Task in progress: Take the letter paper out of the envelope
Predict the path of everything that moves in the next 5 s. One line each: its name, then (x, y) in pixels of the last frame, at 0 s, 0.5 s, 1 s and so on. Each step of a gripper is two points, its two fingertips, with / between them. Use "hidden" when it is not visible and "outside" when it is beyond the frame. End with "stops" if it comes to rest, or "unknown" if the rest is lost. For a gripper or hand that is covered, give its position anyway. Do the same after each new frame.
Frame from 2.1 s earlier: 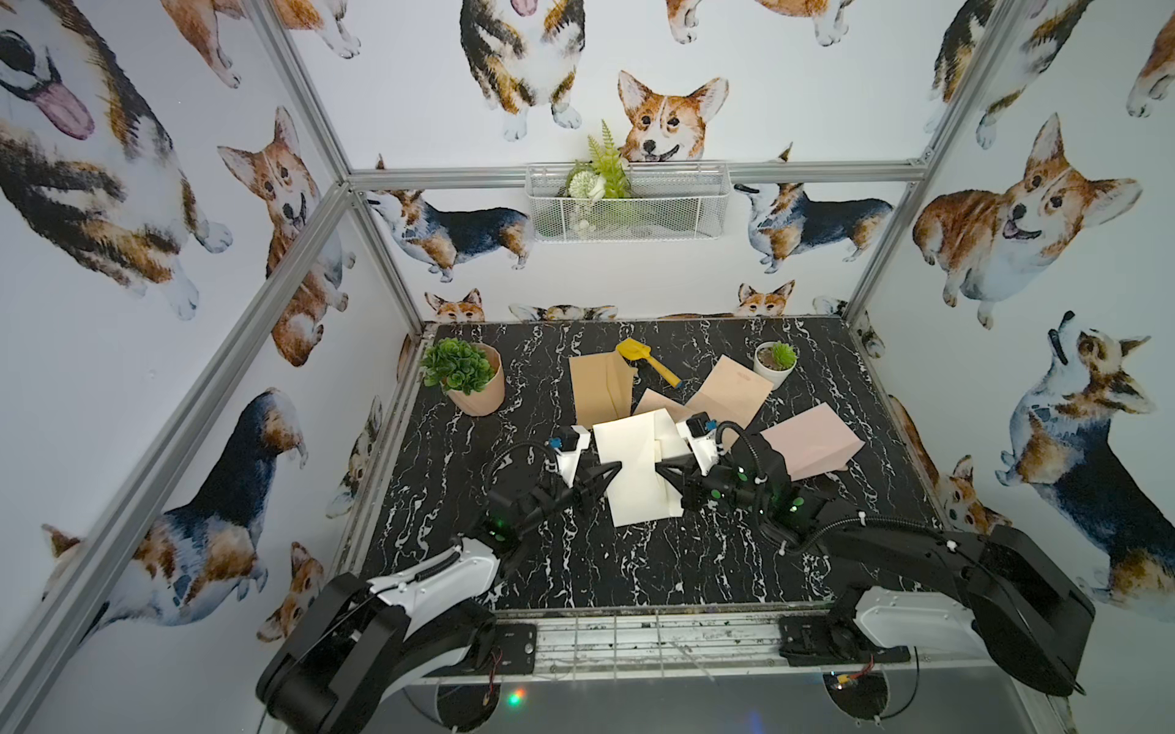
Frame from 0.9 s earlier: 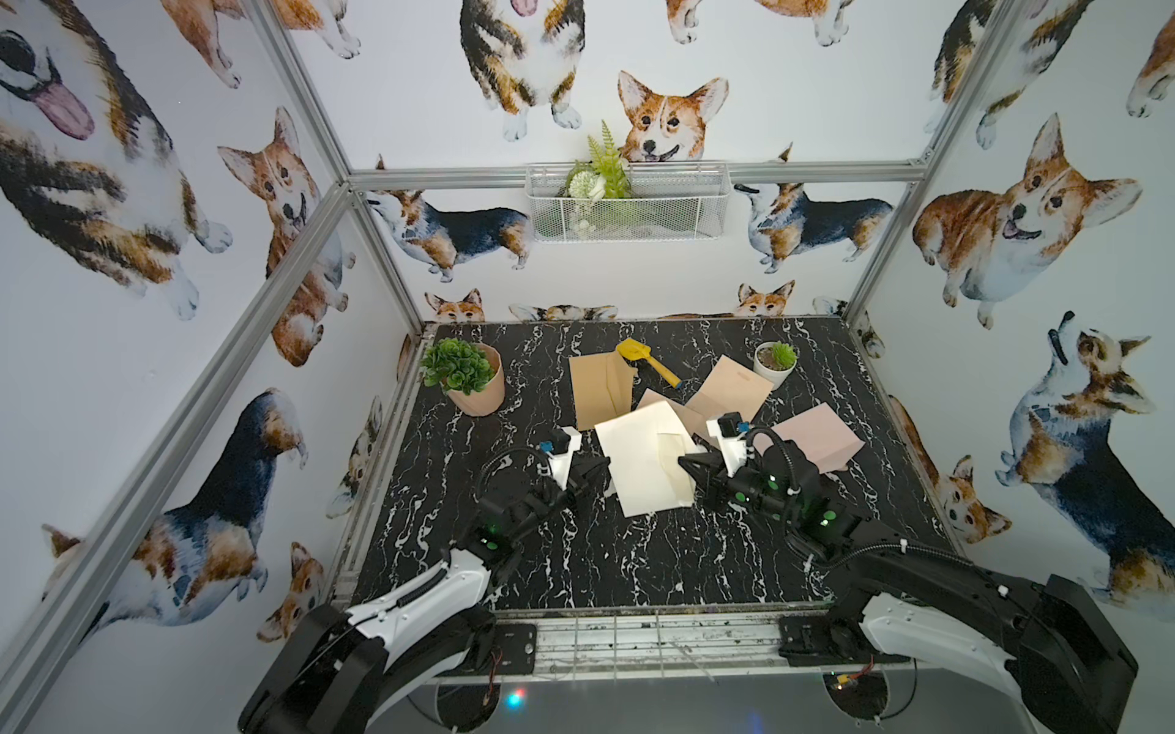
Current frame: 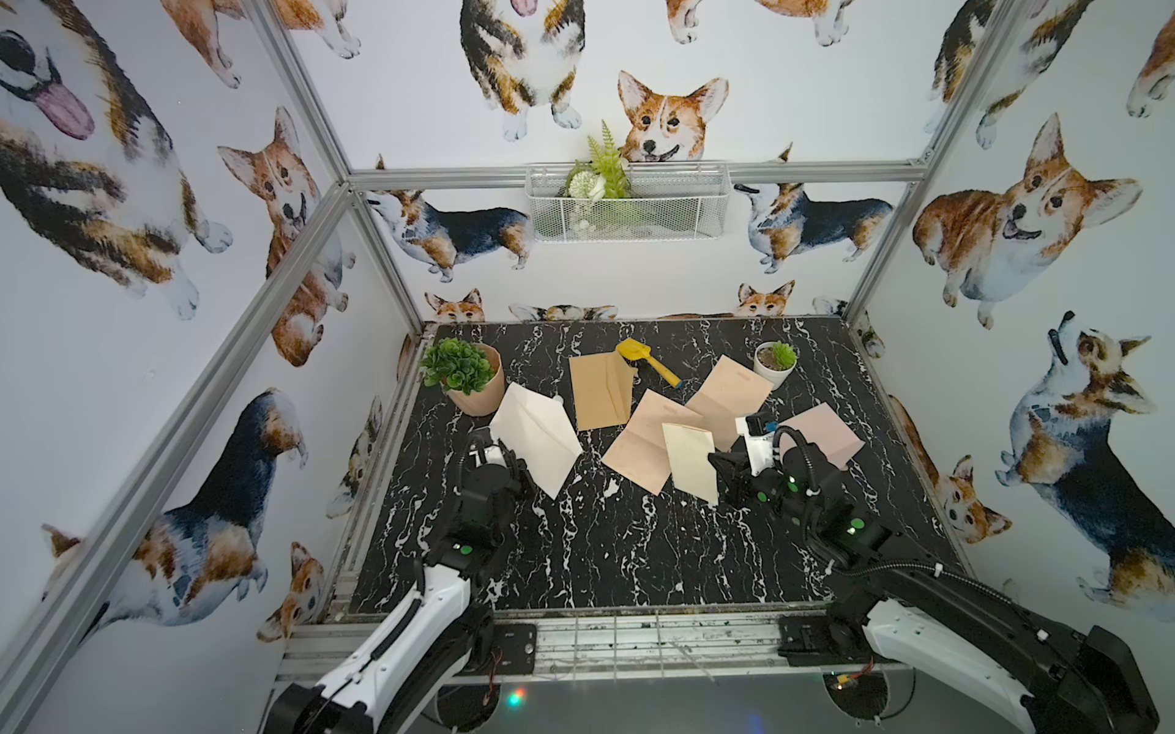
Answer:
white envelope: (534, 437) (532, 454) (527, 464) stops
cream letter paper: (690, 461) (692, 476) (695, 498) (697, 526) stops
robot's left gripper: (512, 453)/(513, 453) (466, 478)/(494, 461) (560, 453)/(574, 453) (640, 469)/(650, 477) (659, 490)/(664, 494) (665, 522)/(667, 524) stops
robot's right gripper: (710, 456)/(710, 456) (699, 465)/(699, 464) (711, 486)/(712, 486) (712, 510)/(723, 509) (717, 518)/(734, 519) (707, 519)/(722, 520) (703, 516)/(715, 517) (699, 512)/(707, 513) (715, 506)/(730, 508) (719, 527)/(732, 530) (712, 523)/(723, 526)

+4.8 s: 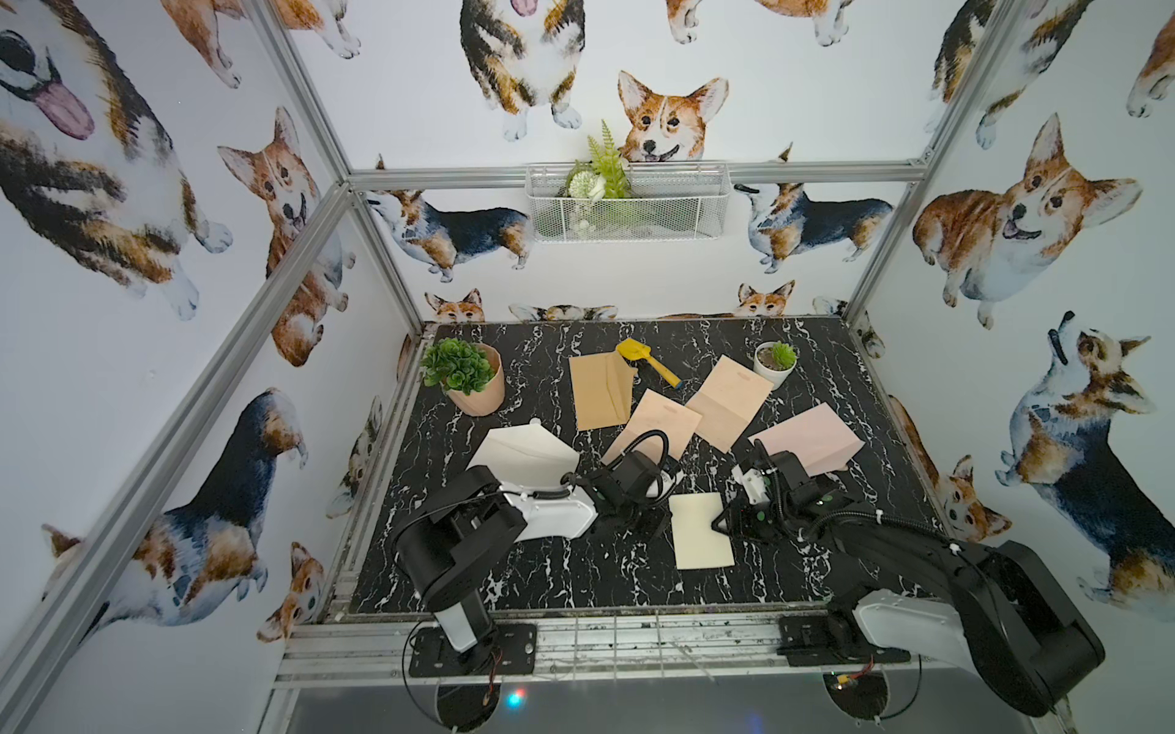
cream letter paper: (699, 530) (698, 527) (694, 527) (688, 525) (680, 525) (673, 526) (668, 524) (664, 522) (685, 516) (717, 514) (716, 517)
robot's left gripper: (667, 520)/(667, 521) (667, 521)/(667, 521) (667, 521)/(667, 521) (666, 522)/(666, 522) (664, 522)/(664, 522) (660, 521)/(660, 521) (652, 517)/(653, 517) (633, 500)/(633, 500) stops
robot's right gripper: (712, 526)/(724, 530) (712, 518)/(723, 521) (710, 518)/(717, 520) (694, 522)/(701, 525) (680, 513)/(687, 515) (661, 514)/(671, 516) (646, 516)/(655, 517) (655, 513)/(655, 513) (703, 491)/(704, 491) (724, 499)/(725, 498) (687, 520)/(689, 519)

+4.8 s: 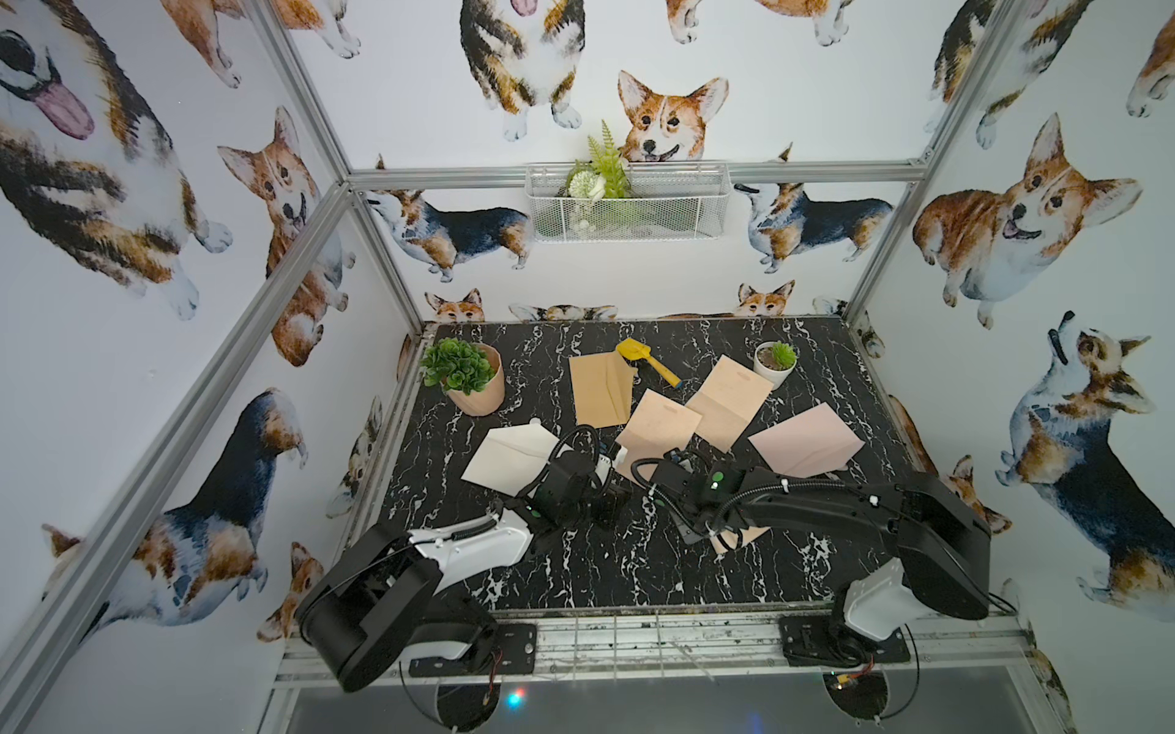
robot's left gripper: (631, 495)/(631, 495) (631, 494)/(631, 495) (640, 498)/(640, 499) (690, 533)/(691, 533) (692, 529)/(692, 529) (687, 524)/(688, 524) (682, 522)/(682, 522) (676, 519)/(676, 519) (664, 520)/(664, 520) (643, 507)/(656, 519) (587, 475)/(619, 493)
robot's right gripper: (697, 515)/(698, 515) (666, 531)/(686, 523) (692, 507)/(704, 508) (691, 509)/(692, 509) (692, 501)/(692, 501) (712, 493)/(713, 493) (728, 494)/(730, 496) (730, 489)/(735, 492) (743, 493)/(753, 498) (742, 486)/(754, 493) (742, 461)/(777, 474)

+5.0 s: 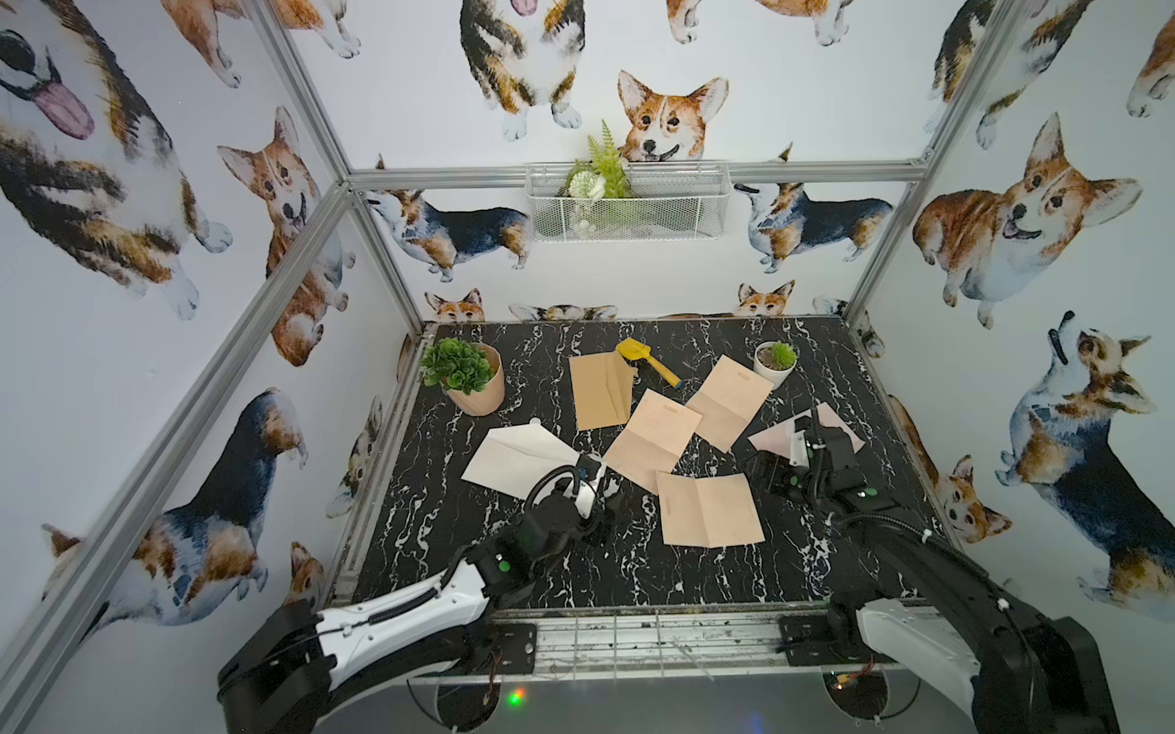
robot's left gripper: (592, 477)/(622, 495) (538, 473)/(582, 483) (538, 461)/(586, 473) (501, 413)/(546, 416) (482, 400)/(524, 401) (484, 401)/(524, 404) (474, 414)/(515, 413) stops
robot's right gripper: (741, 464)/(775, 477) (789, 409)/(838, 416) (809, 423)/(850, 438) (789, 416)/(836, 422) stops

